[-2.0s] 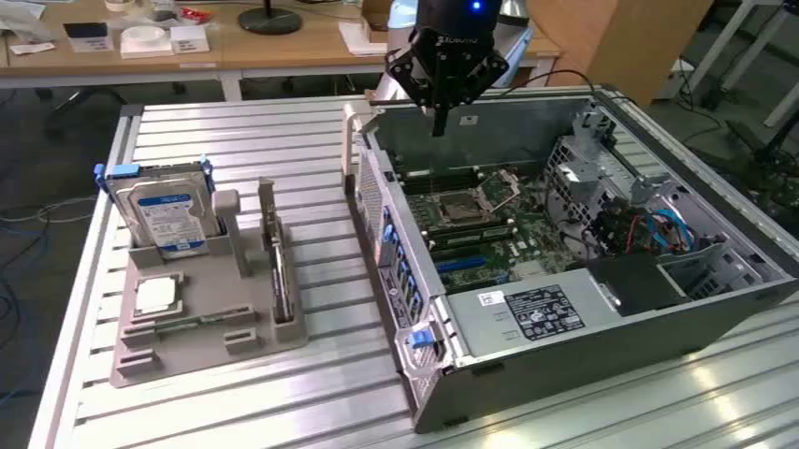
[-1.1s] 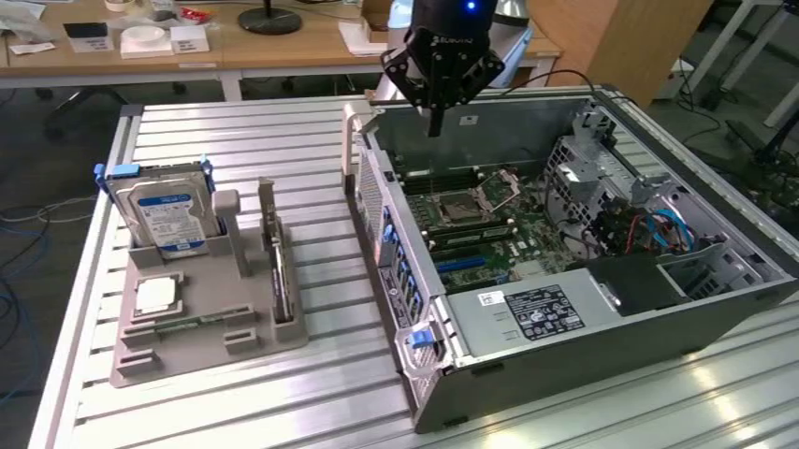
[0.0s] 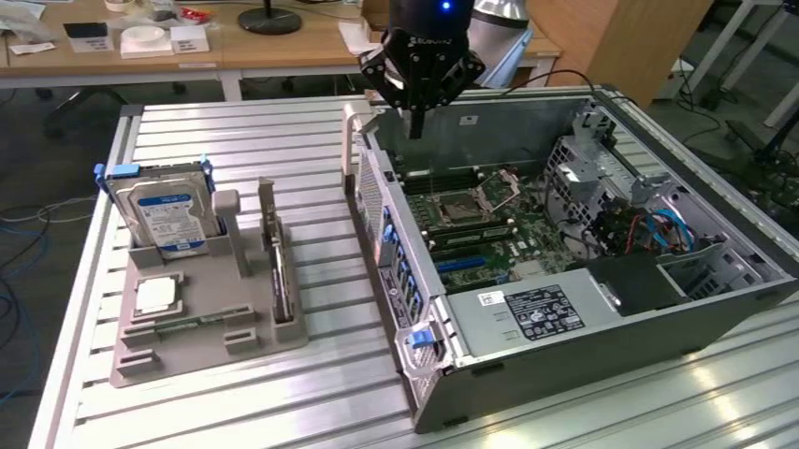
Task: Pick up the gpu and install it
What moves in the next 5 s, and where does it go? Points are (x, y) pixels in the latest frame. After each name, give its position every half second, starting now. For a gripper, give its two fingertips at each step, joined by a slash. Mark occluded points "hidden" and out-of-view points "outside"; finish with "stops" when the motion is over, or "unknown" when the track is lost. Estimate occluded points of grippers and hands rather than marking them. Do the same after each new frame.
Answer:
gripper: (411, 136)/(410, 136) (403, 137)/(402, 137) (395, 138)/(395, 138) (387, 139)/(386, 139) (378, 140)/(378, 140) (369, 141)/(369, 141) (360, 142)/(360, 142) (350, 143)/(350, 143) (340, 144)/(339, 144) (331, 146)/(330, 146) (321, 147)/(320, 147)

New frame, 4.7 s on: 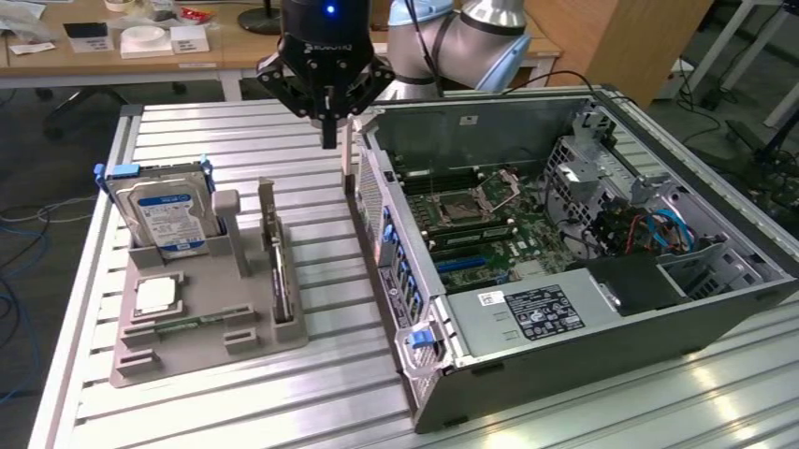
gripper: (327, 146)/(326, 146) (317, 147)/(316, 147) (306, 149)/(306, 149) (296, 150)/(296, 150) (286, 151)/(286, 151) (277, 153)/(276, 153) (267, 154)/(266, 154) (257, 155)/(256, 155) (249, 156)/(248, 156) stops

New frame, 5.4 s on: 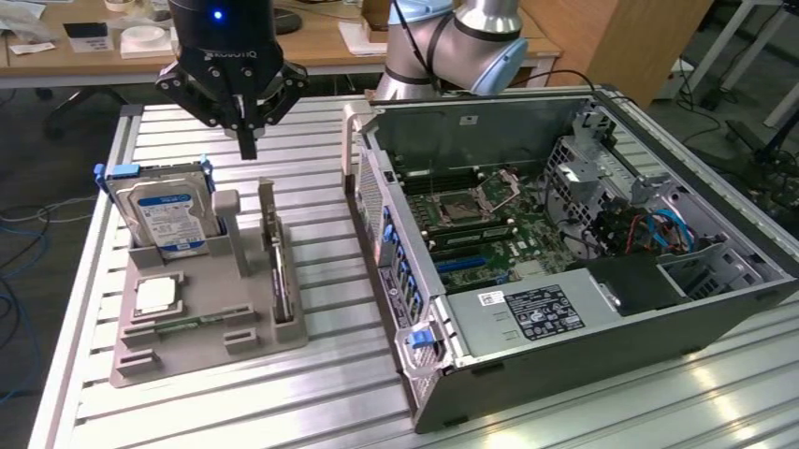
gripper: (249, 156)/(248, 156) (258, 156)/(239, 157) (267, 155)/(230, 156) (275, 153)/(220, 154) (275, 153)/(220, 155) (275, 156)/(220, 159) (276, 160)/(221, 164) (277, 165)/(223, 169) (277, 169)/(224, 173) (278, 173)/(225, 177) (278, 178)/(226, 182)

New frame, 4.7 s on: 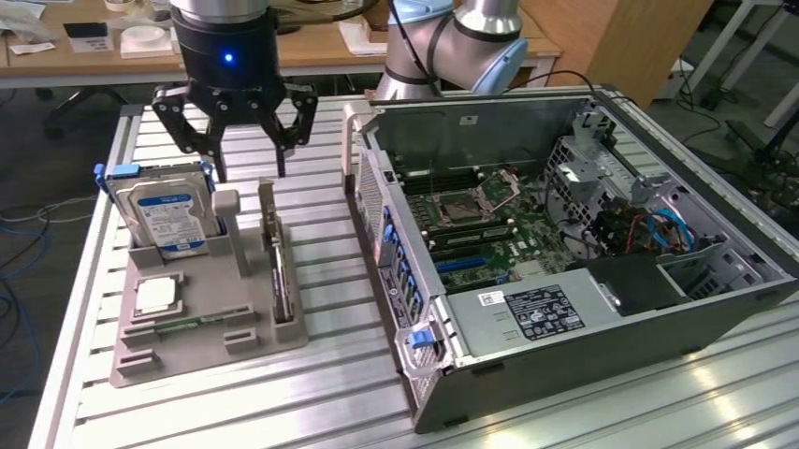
gripper: (278, 175)/(225, 179) (279, 180)/(226, 184) (279, 186)/(227, 190) (280, 193)/(228, 198) (281, 200)/(229, 205) (282, 205)/(231, 211) (283, 210)/(232, 216) (285, 217)/(234, 224) (286, 225)/(236, 231) (288, 231)/(239, 238) (290, 236)/(242, 243)

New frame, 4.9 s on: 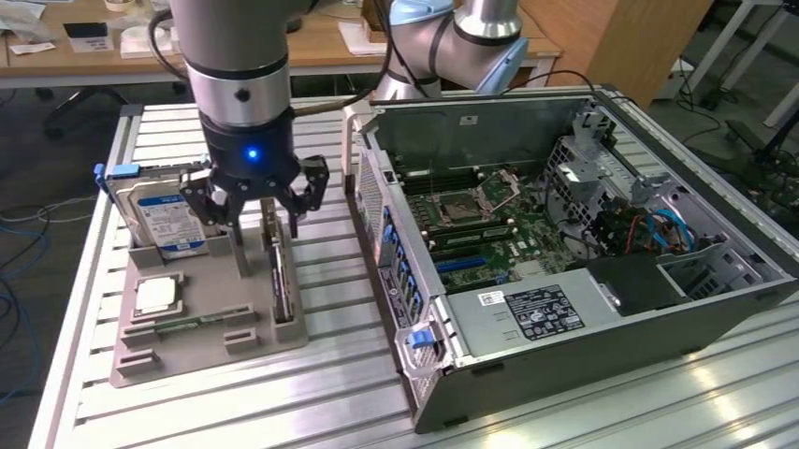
gripper: (290, 235)/(241, 242) (291, 240)/(243, 247) (292, 247)/(244, 254) (293, 252)/(245, 259) (293, 257)/(247, 264) (294, 261)/(248, 269) (295, 264)/(250, 272) (295, 269)/(251, 276) stops

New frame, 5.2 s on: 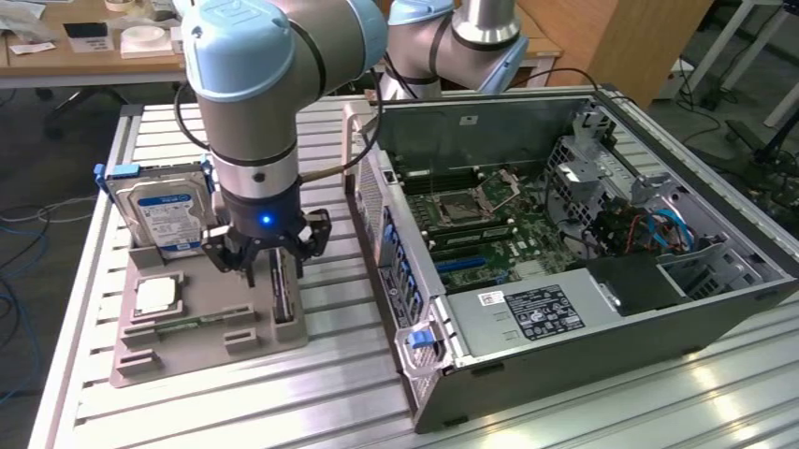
gripper: (296, 275)/(252, 282) (296, 275)/(253, 282) (294, 276)/(258, 282) (291, 277)/(261, 282) (287, 278)/(265, 282) (284, 278)/(268, 281) (284, 279)/(269, 281) (284, 279)/(269, 281) (284, 278)/(269, 280) (282, 271)/(267, 273) (281, 261)/(265, 264)

